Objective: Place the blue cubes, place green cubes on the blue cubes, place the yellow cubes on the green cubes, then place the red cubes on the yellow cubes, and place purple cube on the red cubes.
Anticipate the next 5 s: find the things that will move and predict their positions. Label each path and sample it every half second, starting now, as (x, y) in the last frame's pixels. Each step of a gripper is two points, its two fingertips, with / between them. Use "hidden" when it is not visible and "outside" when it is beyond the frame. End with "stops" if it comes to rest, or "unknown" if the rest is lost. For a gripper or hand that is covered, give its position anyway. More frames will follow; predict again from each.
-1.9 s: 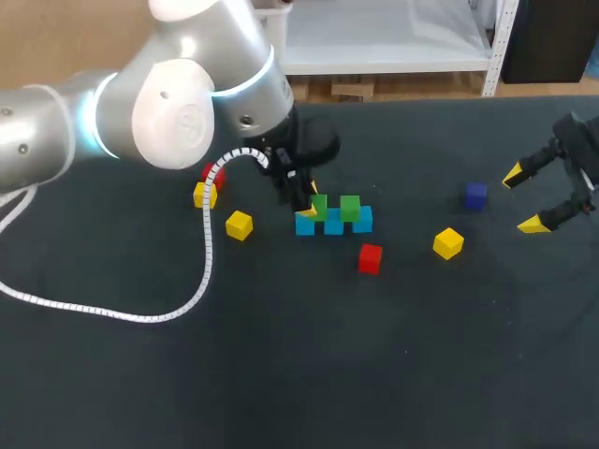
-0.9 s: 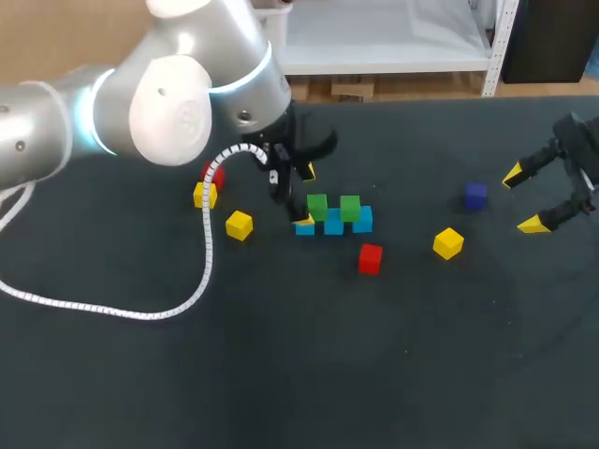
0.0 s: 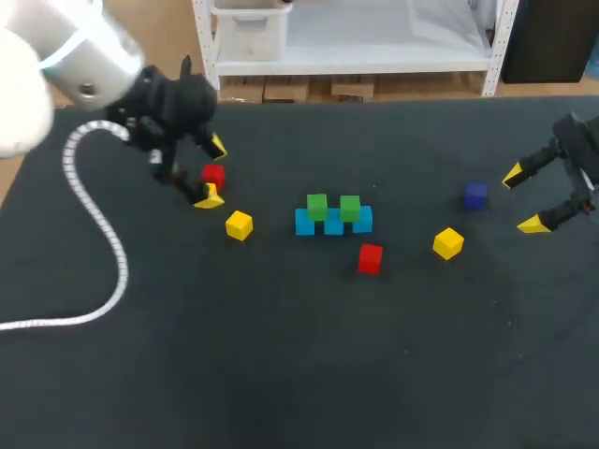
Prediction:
yellow cube: (239, 225) (239, 225) (239, 225) (239, 225) (239, 225) (239, 225) (239, 225) (239, 225) (242, 213) (250, 186) (270, 173)
robot's left gripper: (219, 156)/(216, 201) (167, 164)/(149, 213) (193, 174)/(165, 219) (219, 181)/(188, 222) (240, 187)/(212, 227) (240, 200)/(219, 240) (241, 205)/(223, 239) (243, 209)/(229, 230) (243, 210)/(235, 223) (238, 170)/(235, 185) (262, 160)/(260, 176)

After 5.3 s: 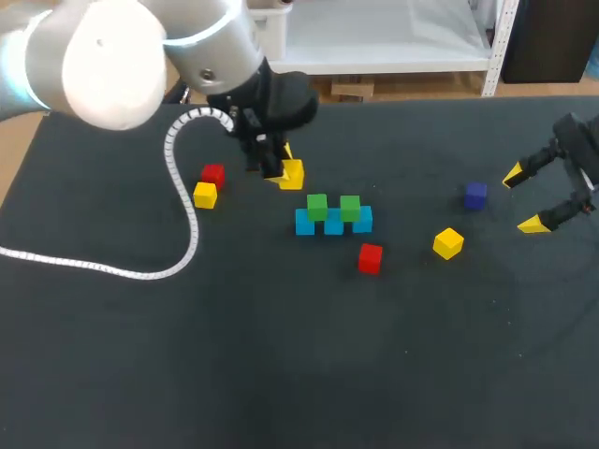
yellow cube: (291, 174) (321, 188) (330, 188) (335, 190) (334, 193) stops
robot's left gripper: (284, 161)/(282, 177) (316, 174)/(314, 190) (328, 177)/(327, 193) (328, 177)/(329, 192) (328, 180)/(328, 195) (327, 181)/(328, 196) (328, 181)/(328, 196) (328, 181)/(328, 196) (328, 182)/(328, 197) (328, 182)/(328, 197) (328, 176)/(329, 203)

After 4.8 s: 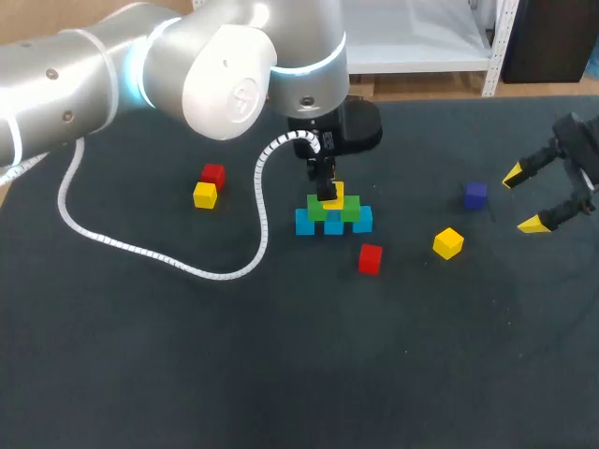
robot's left gripper: (328, 178)/(329, 201) (327, 160)/(329, 202) (272, 139)/(268, 182) (210, 148)/(198, 190) (175, 163)/(165, 205) (173, 173)/(163, 210) (182, 179)/(171, 215) (197, 177)/(186, 214) (204, 180)/(193, 213) (210, 181)/(200, 211) (205, 188)/(200, 201)

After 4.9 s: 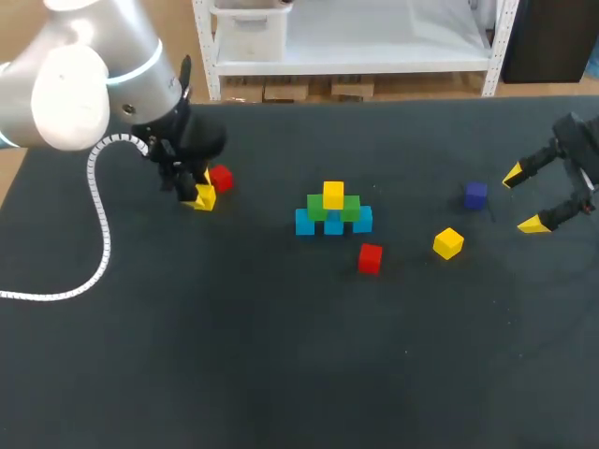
yellow cube: (204, 197) (199, 187) (211, 176) (240, 176) (271, 178) (290, 181) (302, 187) (307, 192) stops
robot's left gripper: (206, 186)/(200, 203) (200, 175)/(197, 188) (208, 163)/(206, 177) (237, 165)/(236, 179) (274, 166)/(273, 180) (294, 169)/(293, 183) (301, 176)/(301, 190) (305, 182)/(305, 197) stops

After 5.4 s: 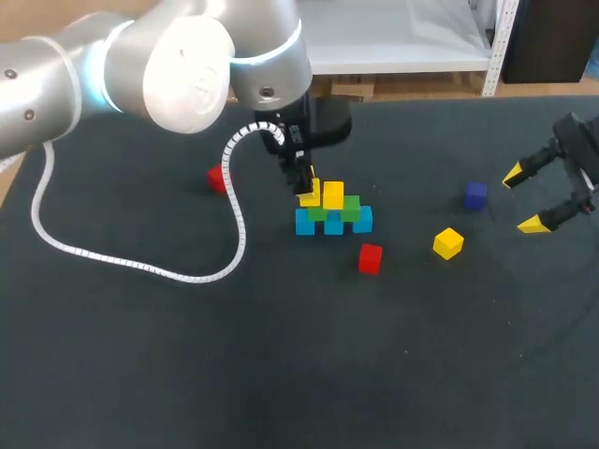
robot's left gripper: (308, 181)/(308, 195) (309, 181)/(309, 195) (309, 181)/(309, 195) (309, 182)/(309, 196) (309, 182)/(309, 195) (308, 177)/(309, 199) (296, 162)/(297, 192) (279, 178)/(279, 185) (284, 185)/(284, 185) (292, 186)/(292, 186) (293, 186)/(293, 186)

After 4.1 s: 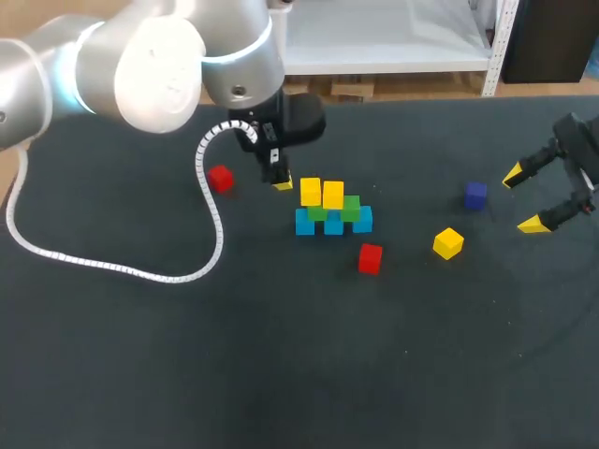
robot's left gripper: (285, 185)/(285, 185) (293, 186)/(293, 186) (294, 186)/(294, 186) (295, 186)/(295, 186) (284, 182)/(284, 185) (253, 153)/(255, 186) (182, 139)/(178, 179) (142, 139)/(131, 181) (139, 133)/(123, 175) stops
robot's right gripper: (521, 227)/(507, 185) (521, 227)/(507, 185) (521, 227)/(507, 185) (521, 227)/(507, 185) (521, 227)/(507, 185) (521, 227)/(507, 185) (521, 227)/(507, 185) (521, 227)/(507, 185) (521, 227)/(507, 185) (524, 227)/(503, 183) (515, 237)/(473, 198)

